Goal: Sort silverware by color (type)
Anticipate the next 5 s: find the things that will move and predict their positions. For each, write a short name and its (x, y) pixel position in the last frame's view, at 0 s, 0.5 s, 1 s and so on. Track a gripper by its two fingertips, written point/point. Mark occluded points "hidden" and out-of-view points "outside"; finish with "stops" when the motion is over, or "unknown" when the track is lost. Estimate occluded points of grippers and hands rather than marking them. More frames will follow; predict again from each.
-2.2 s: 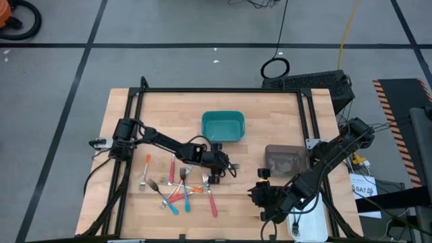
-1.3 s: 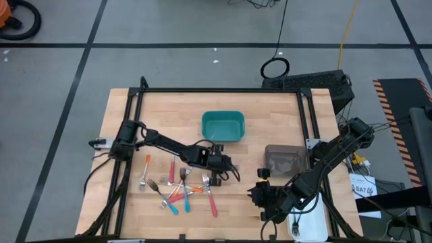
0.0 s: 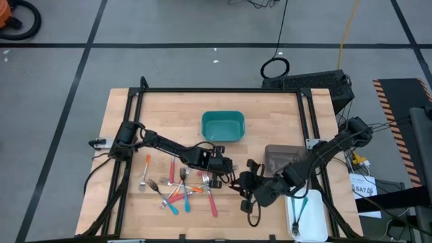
robot's left gripper: (225, 169)/(225, 170) (226, 169)/(226, 169) (228, 172)/(228, 173) (226, 172)/(227, 177) (222, 170)/(223, 177) (215, 175)/(216, 182) (216, 177)/(217, 184) (217, 181)/(217, 188) (217, 182)/(217, 189) (216, 174)/(216, 182) (216, 174)/(217, 181)
robot's right gripper: (228, 185)/(229, 182) (226, 184)/(227, 181) (227, 185)/(228, 183) (233, 188)/(233, 186) (235, 192)/(235, 189) (236, 194)/(236, 191) (237, 189)/(237, 183) (235, 178)/(236, 172) (235, 178)/(235, 172) (236, 176)/(235, 171) (238, 175)/(236, 170)

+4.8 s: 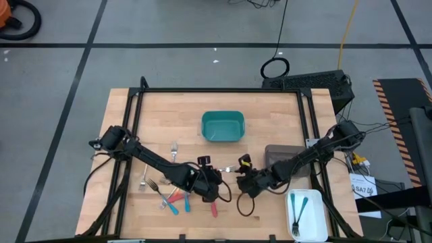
pink-handled fork: (216, 171) (216, 171) (216, 171) (215, 171) (217, 174) (222, 180) (229, 192) (238, 204) (245, 208) (247, 203) (249, 199)
robot's left gripper: (217, 173)/(218, 180) (216, 174)/(218, 182) (219, 175)/(220, 183) (219, 175)/(220, 183) (220, 175)/(220, 183) (222, 176)/(223, 184) (230, 184)/(231, 192) (229, 188)/(230, 197) (230, 189)/(231, 198) (228, 193)/(229, 202) (228, 194)/(229, 203)
robot's right gripper: (236, 177)/(234, 171) (238, 175)/(236, 168) (237, 171)/(234, 165) (233, 167)/(232, 165) (231, 167)/(231, 167) (237, 178)/(237, 178) (243, 189)/(243, 189) (254, 207)/(254, 207) (264, 210)/(264, 210) (267, 202)/(267, 202) (269, 200)/(269, 200)

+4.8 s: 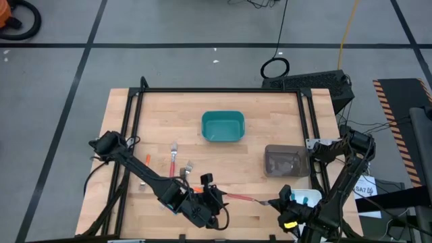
robot's left gripper: (228, 194)/(229, 203) (228, 193)/(229, 202) (229, 191)/(230, 200) (231, 191)/(233, 200) (232, 189)/(234, 198) (235, 187)/(239, 202) (236, 191)/(239, 206) (236, 191)/(239, 206) (236, 191)/(239, 206) (236, 195)/(240, 210) (237, 195)/(242, 208)

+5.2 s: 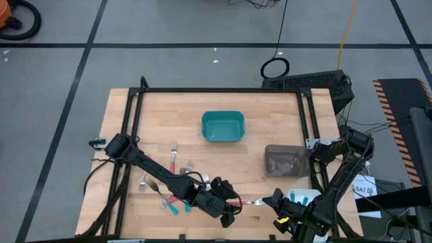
pink-handled fork: (244, 203) (244, 203) (244, 203) (248, 202) (255, 200) (259, 184) (270, 169) (280, 164) (288, 160) stops
robot's left gripper: (238, 197)/(241, 207) (239, 201)/(240, 205) (239, 202)/(240, 205) (239, 201)/(240, 205) (242, 201)/(242, 205) (247, 179)/(247, 182) (259, 164)/(259, 167) (264, 154)/(265, 157) (277, 159)/(278, 162) stops
robot's right gripper: (262, 198)/(262, 198) (262, 198)/(262, 198) (262, 200)/(262, 199) (264, 199)/(262, 196) (275, 184)/(274, 179) (282, 183)/(283, 179) (291, 173)/(291, 173) (290, 180)/(290, 180) (291, 194)/(291, 194) (295, 199)/(295, 199) (295, 199)/(295, 198)

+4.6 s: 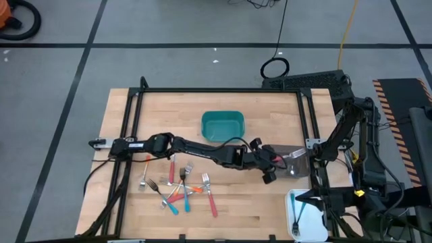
pink-handled fork: (287, 157) (286, 161) (285, 165) stops
robot's left gripper: (275, 156)/(277, 160) (277, 157)/(279, 161) (275, 161)/(277, 166) (267, 170)/(268, 175) (248, 186)/(249, 191) (242, 197)/(242, 201) (229, 203)/(230, 207) (230, 209)/(231, 214) (203, 189)/(207, 193) (242, 221)/(243, 227) (253, 218)/(254, 224)
robot's right gripper: (295, 199)/(295, 199) (295, 198)/(295, 198) (295, 200)/(295, 200) (294, 201)/(294, 201) (292, 206)/(292, 205) (291, 205)/(291, 205) (290, 204)/(290, 203) (285, 197)/(285, 196) (283, 193)/(283, 193) (278, 189)/(278, 189) (278, 193)/(278, 193)

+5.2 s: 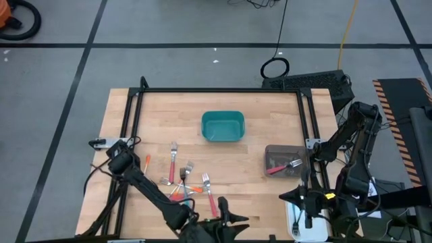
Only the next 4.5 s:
robot's left gripper: (250, 218)/(250, 224) (220, 195)/(220, 201) (205, 192)/(206, 198) (205, 184)/(205, 186) (206, 181)/(206, 184) (186, 158)/(187, 160) (183, 156)/(184, 157) (181, 157)/(183, 158) (176, 156)/(182, 159) (169, 157)/(176, 160)
robot's right gripper: (278, 196)/(278, 196) (279, 196)/(278, 196) (278, 197)/(278, 197) (274, 196)/(274, 196) (272, 195)/(272, 195) (269, 191)/(269, 191) stops

